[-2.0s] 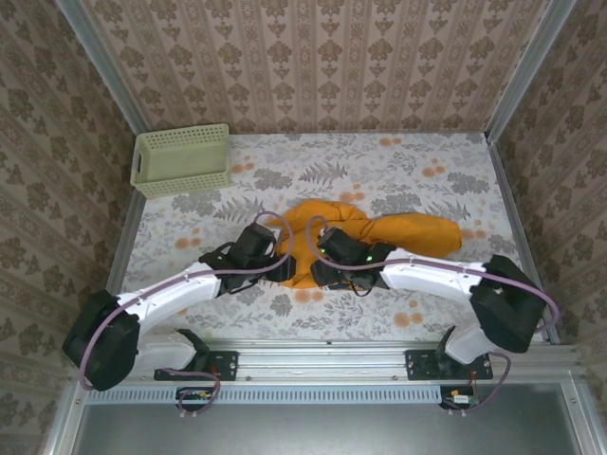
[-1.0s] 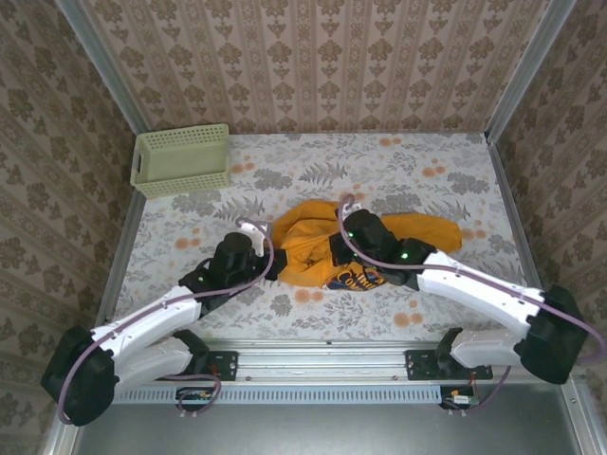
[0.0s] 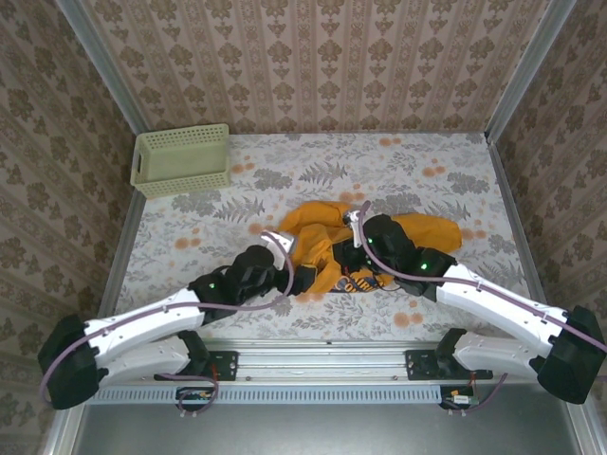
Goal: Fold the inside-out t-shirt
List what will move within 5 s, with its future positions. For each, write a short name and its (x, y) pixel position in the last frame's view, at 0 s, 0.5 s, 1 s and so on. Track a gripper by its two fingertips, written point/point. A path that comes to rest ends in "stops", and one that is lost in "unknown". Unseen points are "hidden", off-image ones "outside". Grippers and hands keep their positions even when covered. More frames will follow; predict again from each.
robot's left gripper: (289, 254)/(313, 267) (307, 259)/(308, 259) (311, 257)/(311, 257) (310, 257)/(311, 257) (297, 240)/(298, 240) (295, 250)/(311, 261) (315, 258)/(323, 265) (316, 250)/(316, 250) (314, 243)/(314, 243) stops
robot's right gripper: (333, 247)/(333, 247) (332, 254)/(347, 249) (323, 279)/(346, 267) (329, 264)/(340, 259) (339, 255)/(340, 254) (331, 257)/(332, 257) (327, 257)/(328, 257) (338, 250)/(338, 250) (359, 242)/(376, 240) (325, 264)/(337, 259) (327, 250)/(329, 249)

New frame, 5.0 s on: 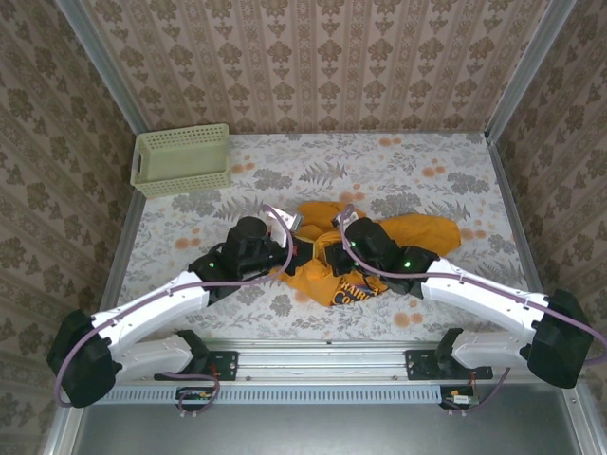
orange t-shirt: (359, 247) (359, 247) (359, 247) (359, 246) (359, 246) (359, 247) (356, 249) (351, 242) (348, 238) (353, 245) (356, 248)
robot's left gripper: (316, 245)/(316, 245) (298, 239)/(306, 242) (314, 258)/(321, 266) (312, 251)/(322, 260) (321, 260)/(324, 264) (312, 251)/(312, 251) (282, 236)/(283, 236) (273, 229)/(273, 230) (266, 194)/(266, 194) (296, 250)/(297, 251) (305, 254)/(320, 267)
robot's right gripper: (327, 250)/(329, 249) (333, 246)/(333, 245) (331, 245)/(332, 244) (331, 255)/(332, 255) (331, 256)/(332, 255) (332, 255)/(343, 249) (335, 273)/(351, 264) (331, 278)/(343, 271) (380, 220)/(381, 219) (391, 247)/(392, 247) (378, 246)/(398, 244)

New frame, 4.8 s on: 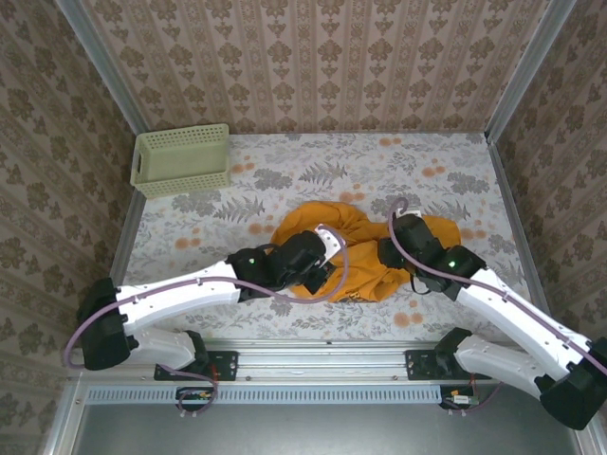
robot's left gripper: (325, 258)/(331, 264) (249, 243)/(270, 246) (276, 264)/(292, 265) (299, 262)/(300, 262) (293, 256)/(307, 260) (280, 255)/(297, 260) (311, 266)/(326, 275) (347, 277)/(356, 286) (338, 271)/(339, 272) (344, 265)/(344, 266) (342, 269)/(343, 269)
robot's right gripper: (384, 245)/(402, 243) (333, 265)/(355, 256) (338, 267)/(342, 266) (373, 265)/(375, 265) (365, 276)/(382, 270) (354, 281)/(372, 275) (383, 274)/(384, 274) (399, 279)/(400, 279) (399, 282)/(400, 282) (361, 282)/(368, 281) (350, 268)/(355, 267)

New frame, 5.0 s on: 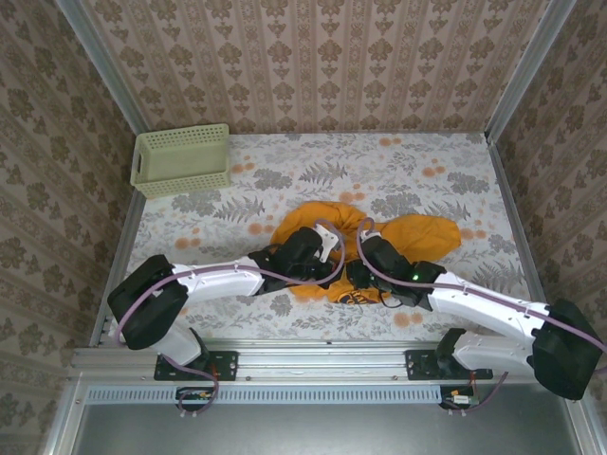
robot's left gripper: (343, 269)/(343, 269) (338, 267)/(338, 267) (338, 265)/(339, 265) (339, 265)/(339, 265) (337, 266)/(338, 266) (333, 268)/(333, 268) (313, 269)/(320, 272) (315, 268)/(325, 272) (318, 270)/(324, 272) (318, 270)/(323, 272) (303, 261)/(309, 262)
robot's right gripper: (350, 268)/(355, 267) (348, 273)/(356, 270) (342, 283)/(349, 280) (352, 269)/(359, 267) (346, 267)/(358, 264) (339, 269)/(346, 266) (338, 267)/(339, 266) (335, 269)/(340, 267) (332, 269)/(343, 268) (333, 265)/(334, 265) (348, 265)/(349, 265)

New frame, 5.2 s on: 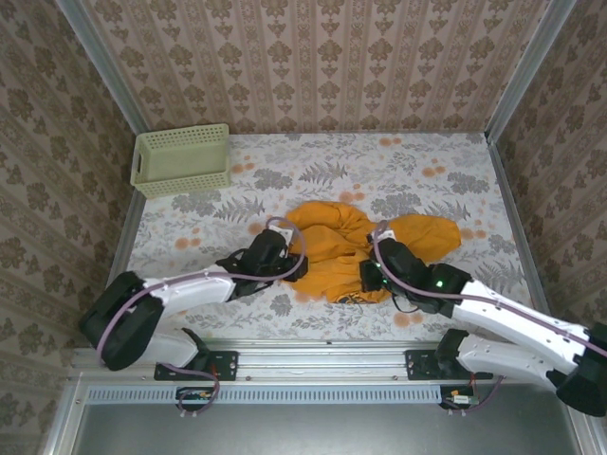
orange t-shirt: (359, 248) (359, 251) (361, 251) (364, 253) (364, 253) (361, 246) (337, 247) (319, 207) (335, 220) (352, 166) (362, 150)
robot's left gripper: (296, 260)/(305, 262) (251, 255)/(269, 253) (285, 269)/(298, 272) (298, 256)/(310, 258) (309, 259)/(317, 260) (280, 223)/(280, 223) (219, 200)/(220, 200) (160, 164)/(160, 163) (199, 142)/(199, 142) (199, 80)/(200, 79) (204, 156)/(205, 156)
robot's right gripper: (363, 265)/(363, 265) (416, 253)/(417, 253) (417, 253)/(418, 253) (427, 255)/(428, 255) (429, 255)/(430, 256) (436, 243)/(437, 243) (410, 223)/(411, 223) (470, 165)/(470, 166) (465, 132)/(466, 132) (459, 62)/(460, 62) (463, 137)/(464, 137)

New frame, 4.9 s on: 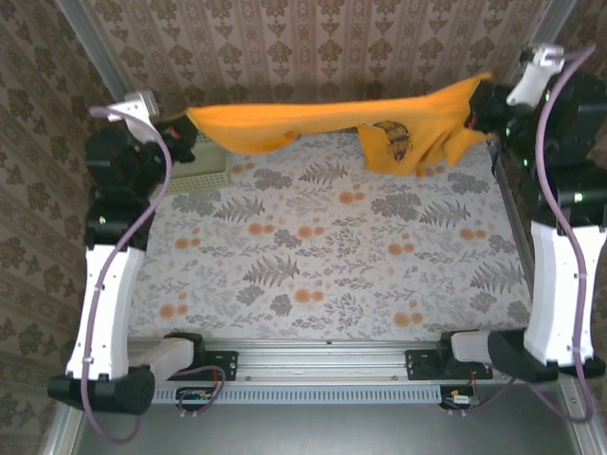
orange t-shirt: (365, 126) (352, 217) (348, 233) (346, 236) (343, 231) (327, 205) (326, 205) (326, 207) (328, 209) (330, 211) (334, 217)
robot's left gripper: (190, 114)/(190, 114) (239, 253)/(240, 253) (218, 265)/(224, 262) (272, 253)/(280, 252) (257, 256)/(268, 252) (248, 240)/(262, 234) (300, 229)/(321, 231) (342, 241)/(364, 250) (379, 262)/(398, 277) (383, 266)/(388, 270) (376, 288)/(386, 298)
robot's right gripper: (481, 84)/(482, 84) (419, 268)/(420, 268) (424, 276)/(438, 285) (408, 268)/(422, 275) (386, 247)/(403, 255) (384, 206)/(401, 212) (397, 224)/(414, 229) (433, 253)/(436, 254) (436, 269)/(446, 277) (439, 273)/(444, 277) (446, 269)/(449, 272)

